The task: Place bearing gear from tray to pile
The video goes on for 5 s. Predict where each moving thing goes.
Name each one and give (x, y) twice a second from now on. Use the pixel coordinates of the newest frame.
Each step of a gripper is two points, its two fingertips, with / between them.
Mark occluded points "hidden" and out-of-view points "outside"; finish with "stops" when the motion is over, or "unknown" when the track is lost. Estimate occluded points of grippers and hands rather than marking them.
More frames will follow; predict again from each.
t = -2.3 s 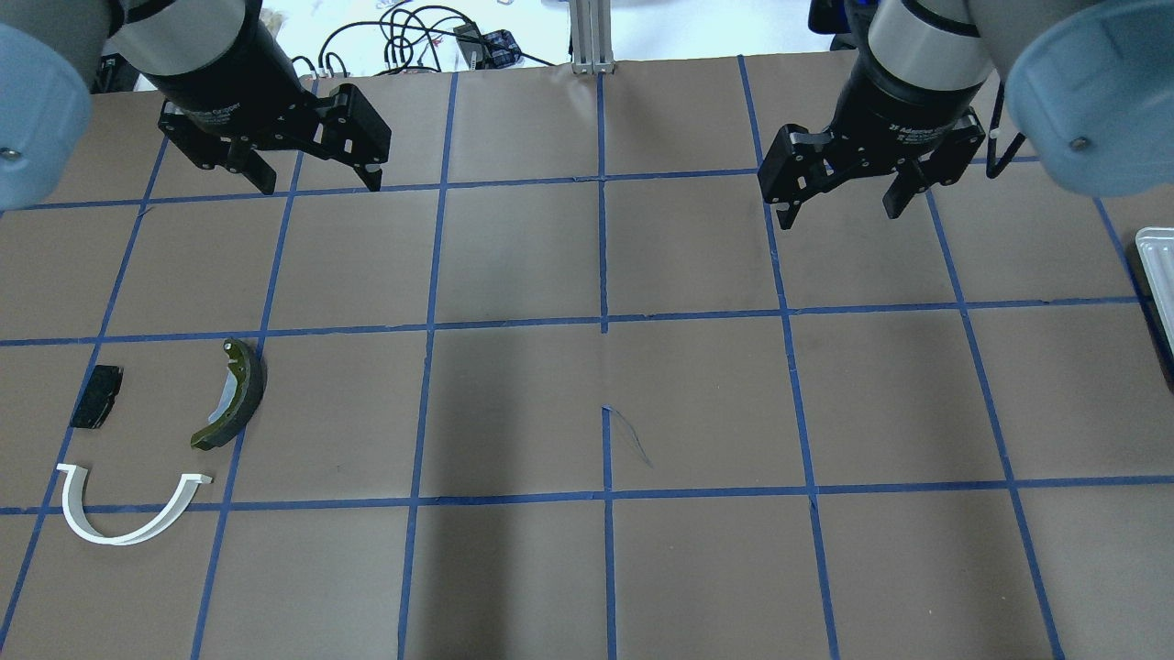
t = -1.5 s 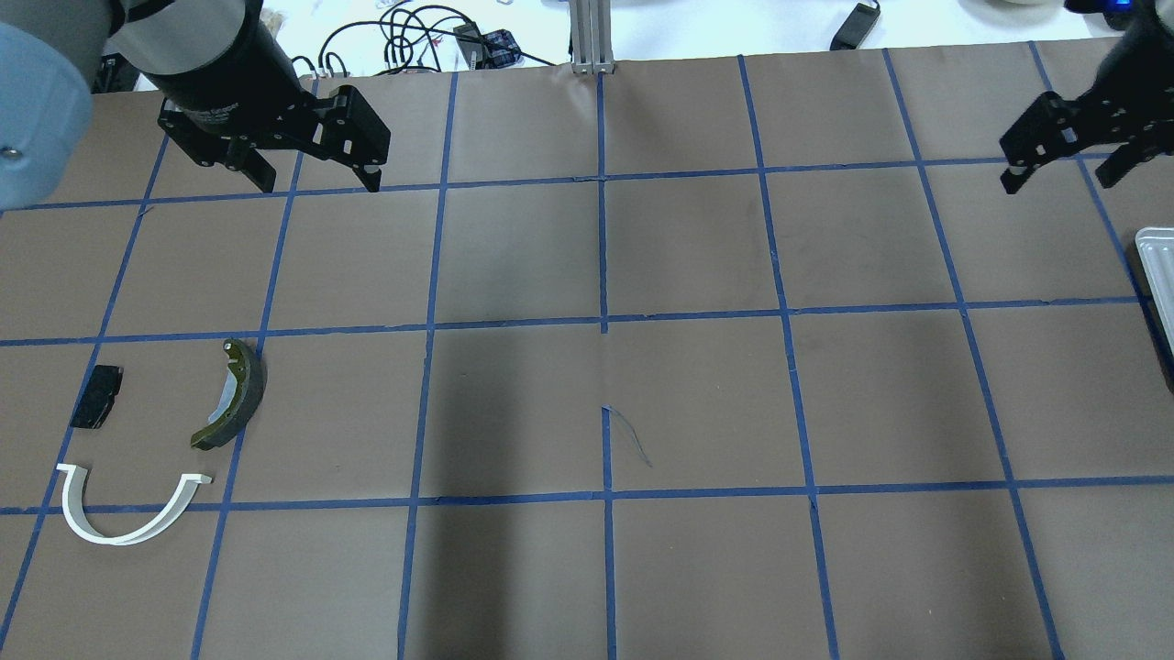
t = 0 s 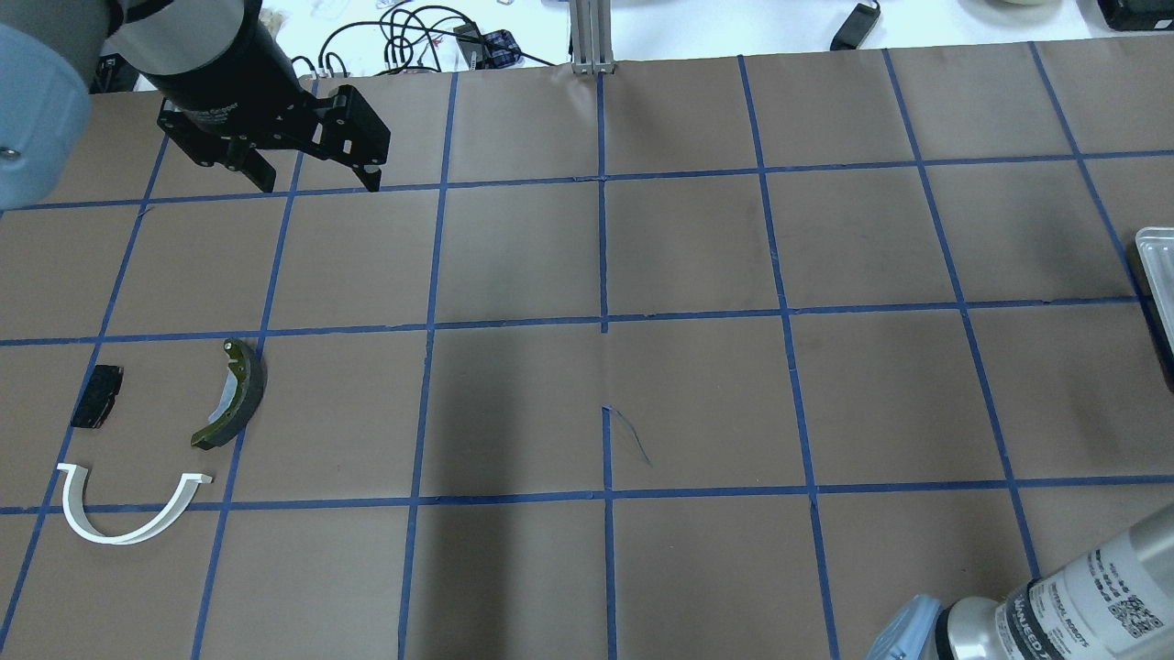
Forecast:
small black bearing gear: hidden hidden hidden hidden (1053, 229) (934, 244) (714, 297) (594, 349) (569, 363) stops
robot's left gripper: (278, 185)/(374, 184) (278, 185)/(374, 184) (279, 185)/(375, 184) (278, 185)/(374, 183) (278, 185)/(374, 183) (278, 186)/(374, 183) (278, 185)/(374, 184) (276, 182)/(372, 182) (277, 211)/(365, 206) (383, 281)/(455, 273) (522, 319)/(587, 304)
robot's right gripper: outside outside outside outside (1126, 235)/(1144, 231) (896, 242)/(915, 240) (685, 301)/(703, 301) (574, 355)/(591, 357) (580, 325)/(624, 326) (787, 245)/(859, 241) (1081, 225)/(1157, 209)

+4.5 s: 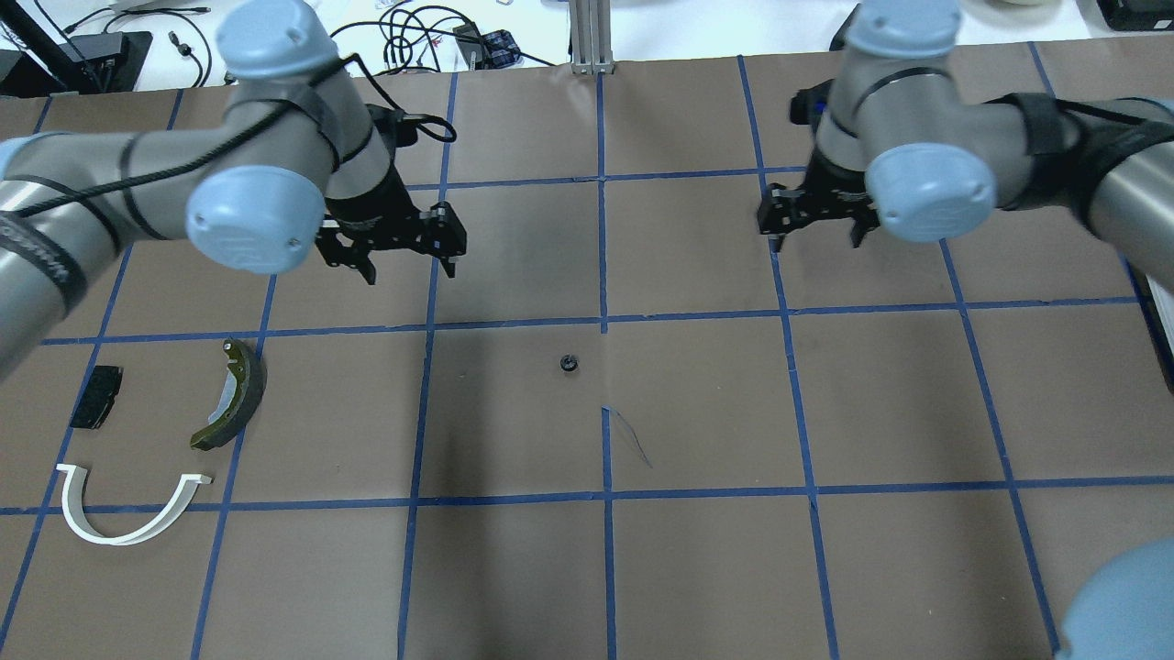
small black bearing gear: (569, 363) (569, 363) (569, 363) (569, 363) (569, 363) (569, 363) (502, 327) (368, 285) (223, 308) (187, 348) (160, 380)
robot's left gripper: (376, 279)/(448, 272) (518, 318)/(584, 302) (556, 345)/(620, 333) (548, 359)/(611, 350) (544, 359)/(601, 351) (564, 359)/(581, 356) (526, 321)/(542, 318) (364, 277)/(381, 277) (210, 303)/(226, 305) (157, 350)/(172, 353) (161, 376)/(175, 378)
robot's right gripper: (774, 247)/(846, 244) (1071, 224)/(1147, 209) outside outside outside outside outside (1135, 223)/(1152, 219) (903, 248)/(920, 246) (673, 307)/(691, 307) (554, 364)/(571, 365)

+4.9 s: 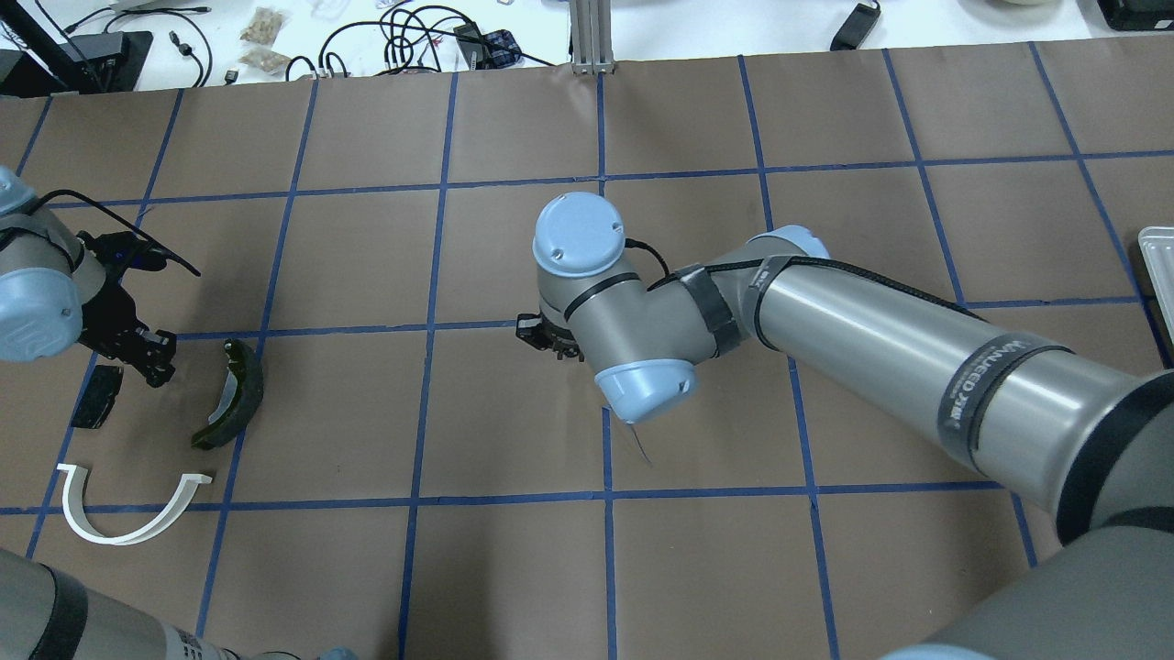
small black bearing gear: hidden hidden hidden (550, 365) (550, 365) (550, 365) (546, 366) (536, 361) (456, 331) (298, 312) (190, 337)
robot's left gripper: (156, 374)/(170, 376) (157, 370)/(187, 376) (188, 327)/(249, 337) (349, 324)/(418, 320) (489, 343)/(554, 337) (507, 362)/(569, 357) (521, 363)/(562, 359) (535, 359)/(551, 357) (458, 319)/(474, 318) (282, 304)/(298, 305) (172, 337)/(186, 340)
robot's right gripper: (568, 353)/(585, 354) (548, 345)/(583, 346) (668, 245)/(741, 240) (799, 200)/(889, 190) (818, 205)/(918, 200) (816, 217)/(916, 216) (816, 223)/(915, 219) stops

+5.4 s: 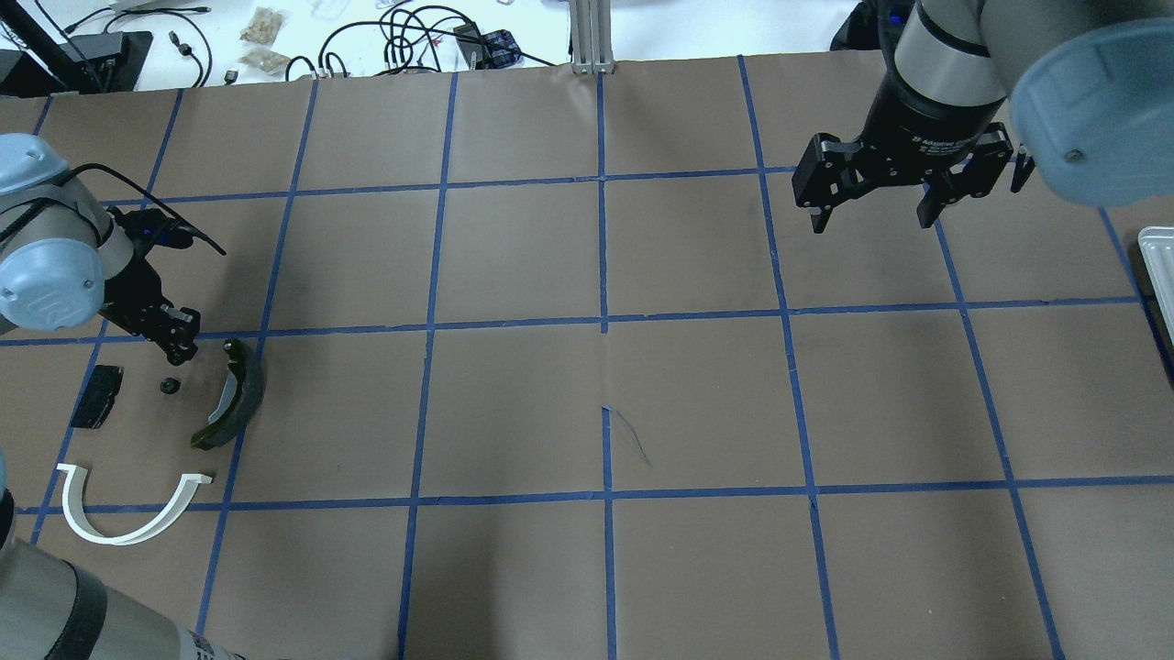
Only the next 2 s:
robot's left gripper: (180, 354)/(194, 356) (161, 346)/(204, 355) (149, 293)/(217, 296) (247, 232)/(333, 230) (280, 205)/(373, 204)

